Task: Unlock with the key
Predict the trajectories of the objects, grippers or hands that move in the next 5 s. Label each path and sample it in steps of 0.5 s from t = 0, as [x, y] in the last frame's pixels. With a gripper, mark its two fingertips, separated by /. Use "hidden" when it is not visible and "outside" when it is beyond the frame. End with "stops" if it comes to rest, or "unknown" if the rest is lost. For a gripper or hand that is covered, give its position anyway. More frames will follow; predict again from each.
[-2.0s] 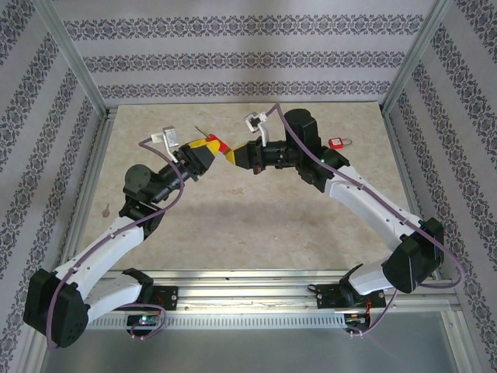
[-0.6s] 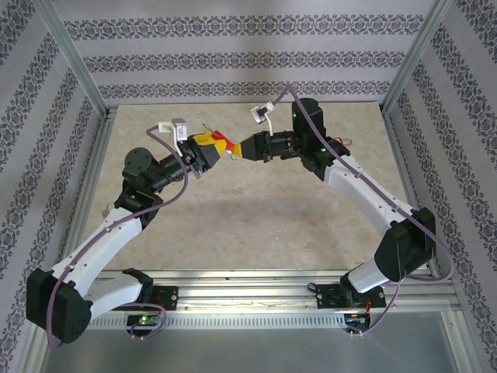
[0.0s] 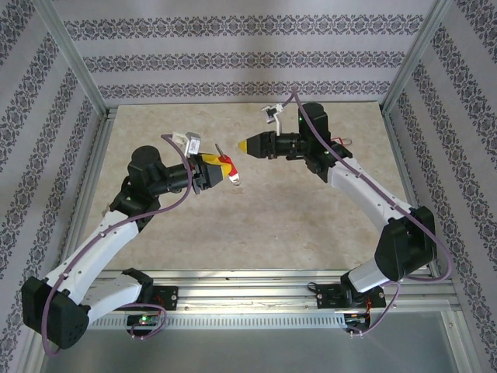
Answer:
red padlock: [225, 162] [217, 169] [219, 176] [221, 179] [223, 182] [225, 185] [228, 184] [226, 188] [225, 190] hidden [193, 211]
small silver key: [235, 179] [222, 187] hidden hidden hidden hidden hidden [219, 211] [213, 215] [193, 223] [189, 225]
robot's left gripper: [226, 161]/[230, 166] [215, 170]/[222, 175] [216, 180]/[224, 186] [219, 182]/[227, 188] [221, 187]/[228, 193] [222, 188]/[229, 194] [225, 187]/[231, 192] [223, 192]/[230, 197] [218, 196]/[225, 201] [194, 206]/[202, 209] [190, 210]/[198, 213]
robot's right gripper: [240, 146]/[244, 144] [233, 156]/[240, 153] [223, 168]/[229, 166] [222, 171]/[225, 170] [227, 169]/[227, 168] [230, 169]/[230, 169] [237, 166]/[237, 166] [240, 154]/[251, 155] [246, 164]/[265, 162] [254, 171]/[273, 170] [258, 173]/[277, 171]

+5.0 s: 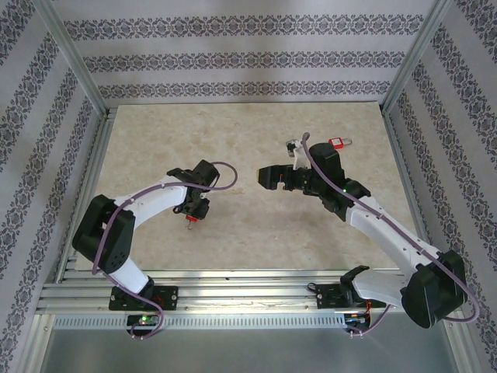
red padlock: [193, 211] [196, 212] [203, 214] stops
small silver key: [189, 225] [193, 226] [200, 227] stops
robot's left gripper: [190, 210]/[198, 213] [194, 212]/[201, 215] [201, 214]/[208, 216] [200, 213]/[213, 217] [183, 189]/[209, 192] [137, 186]/[166, 178] [108, 206]/[136, 191] [93, 226]/[110, 211] [95, 224]/[108, 211] [96, 219]/[107, 207] [100, 217]/[106, 210]
robot's right gripper: [258, 173]/[277, 171] [267, 170]/[286, 169] [269, 171]/[288, 170] [272, 173]/[290, 172] [274, 176]/[294, 176] [283, 184]/[305, 187] [283, 187]/[306, 189] [279, 193]/[300, 194] stops

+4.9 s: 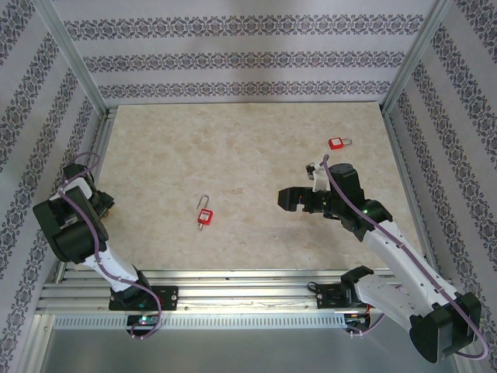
small silver key: hidden hidden [132, 193] [171, 179] [203, 170] [213, 175] [223, 180] [227, 184] [227, 188] stops
robot's left gripper: [99, 218]/[107, 210] [104, 212]/[104, 212] [115, 178]/[115, 178] [167, 155]/[167, 155] [196, 166]/[196, 166] [211, 172]/[211, 172] [219, 175]/[219, 175] [221, 178]/[221, 178] [220, 182]/[220, 182] stops
robot's right gripper: [278, 196]/[298, 196] [278, 197]/[298, 197] [274, 193]/[294, 194] [252, 188]/[272, 187] [234, 181]/[250, 176] [229, 190]/[239, 179] [228, 191]/[235, 181] [229, 193]/[235, 182] [234, 199]/[238, 185] [231, 203]/[233, 190] [231, 199]/[232, 191]

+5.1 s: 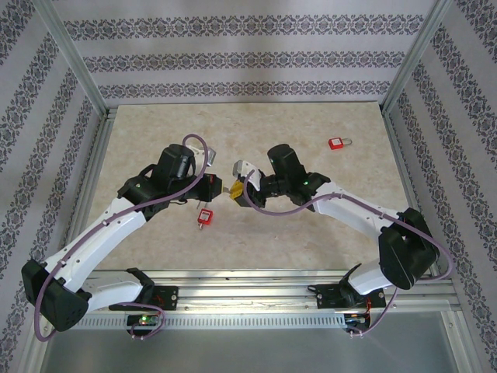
small silver key: [228, 190] [227, 193] [229, 197] [230, 202] [237, 210] [239, 213] [239, 214] [239, 214] [239, 214] [239, 215] [236, 210]
robot's left gripper: [222, 186]/[222, 186] [221, 188]/[222, 188] [207, 186]/[229, 191] [211, 198]/[226, 215] [228, 199]/[234, 216] [237, 204]/[239, 218] [239, 210]/[240, 219] [239, 212]/[240, 218] [239, 213]/[239, 217] [238, 214]/[238, 215] [233, 209]/[233, 209]
robot's right gripper: [230, 198]/[231, 192] [230, 196]/[230, 196] [231, 200]/[231, 200] [235, 207]/[235, 207] [243, 215]/[244, 214] [244, 217]/[244, 217] [244, 217]/[244, 217] [244, 217]/[244, 217] [245, 217]/[245, 216] [245, 219]/[245, 215] [250, 196]/[261, 182]

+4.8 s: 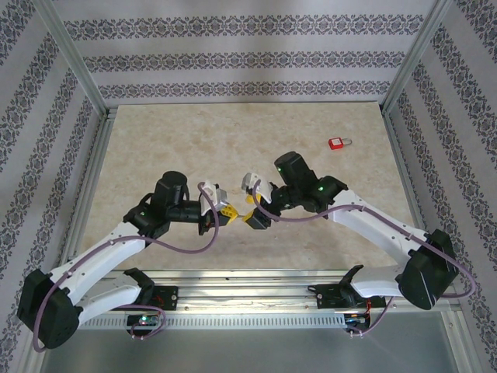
small silver key: [238, 215] [232, 202] [236, 204] [238, 196] [237, 195] [233, 197] [231, 199] [233, 198] [238, 181] [242, 155] [240, 145]
red padlock: [339, 143] [339, 143] [339, 143] [339, 143] [339, 143] [339, 143] [339, 143] [339, 146] [304, 122] [265, 109] [254, 107]
robot's left gripper: [236, 214]/[236, 215] [229, 202]/[229, 202] [233, 205]/[233, 205] [235, 198]/[235, 198] [233, 197]/[233, 197] [229, 198]/[229, 198] [226, 200]/[226, 201] [227, 201]/[227, 201] [234, 185]/[235, 185] [238, 158]/[238, 158] [233, 149]/[233, 149]
robot's right gripper: [244, 219]/[248, 202] [274, 165]/[295, 164] [316, 152]/[337, 164] [328, 140]/[345, 154] [328, 139]/[343, 154] [330, 135]/[344, 149] [333, 142]/[343, 150] [334, 145]/[341, 149] [302, 126]/[308, 131] [262, 106]/[266, 112] [251, 101]/[253, 108]

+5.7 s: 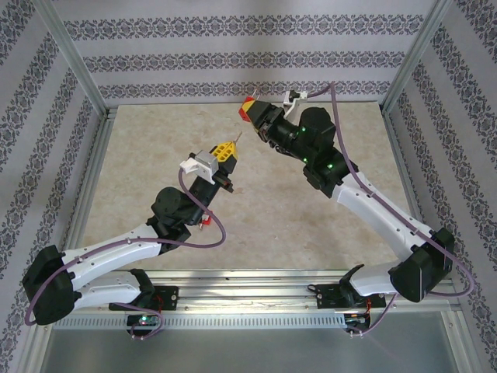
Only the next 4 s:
red padlock: [248, 107] [242, 116] [241, 119] stops
robot's right gripper: [245, 107]/[247, 113] [238, 119]/[241, 124] [236, 121]/[239, 126] stops

